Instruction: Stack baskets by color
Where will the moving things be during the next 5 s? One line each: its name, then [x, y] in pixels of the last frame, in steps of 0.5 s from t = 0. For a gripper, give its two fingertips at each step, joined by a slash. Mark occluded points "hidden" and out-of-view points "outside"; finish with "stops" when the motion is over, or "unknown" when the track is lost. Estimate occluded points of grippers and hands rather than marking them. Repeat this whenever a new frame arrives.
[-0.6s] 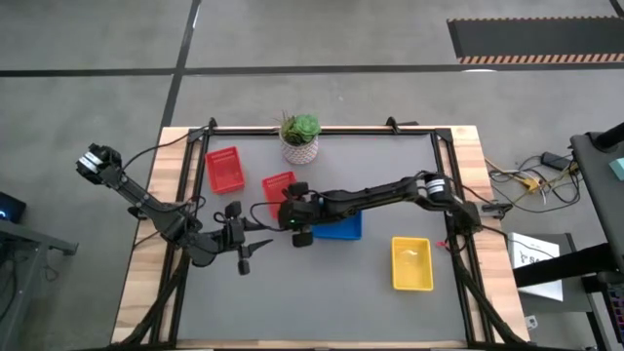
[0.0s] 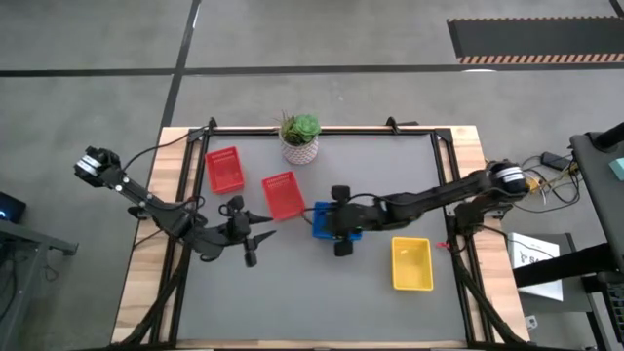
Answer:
red plastic basket: [284, 196] [284, 196] [284, 196] [274, 190] [250, 176] [221, 162] [221, 161] [224, 168] stops
robot's left gripper: [273, 220]/[276, 230] [296, 214]/[298, 223] [290, 210]/[292, 218] [289, 212]/[289, 212] [245, 194]/[245, 194] [227, 181]/[227, 181] [229, 177]/[229, 177] [230, 181]/[231, 183] [235, 177]/[236, 181] [261, 195]/[261, 198] [257, 206]/[257, 207]
robot's right gripper: [315, 224]/[314, 214] [334, 217]/[334, 207] [342, 215]/[342, 205] [342, 216]/[342, 205] [342, 216]/[342, 206] [342, 216]/[342, 206] [342, 216]/[342, 206] [342, 216]/[342, 206] [343, 217]/[343, 207] [348, 213]/[348, 205] [373, 196]/[373, 193]

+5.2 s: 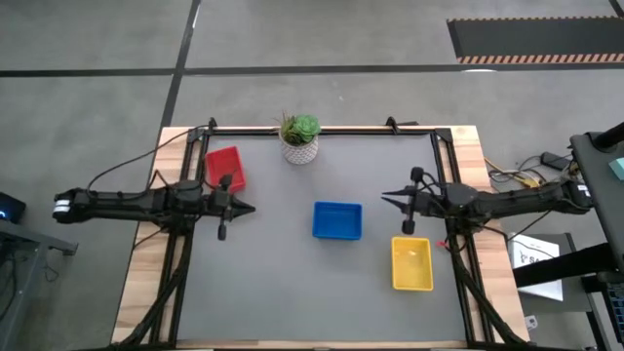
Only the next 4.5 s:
robot's right gripper: [383, 194]/[383, 192] [398, 200]/[399, 199] [400, 202]/[400, 202] stops

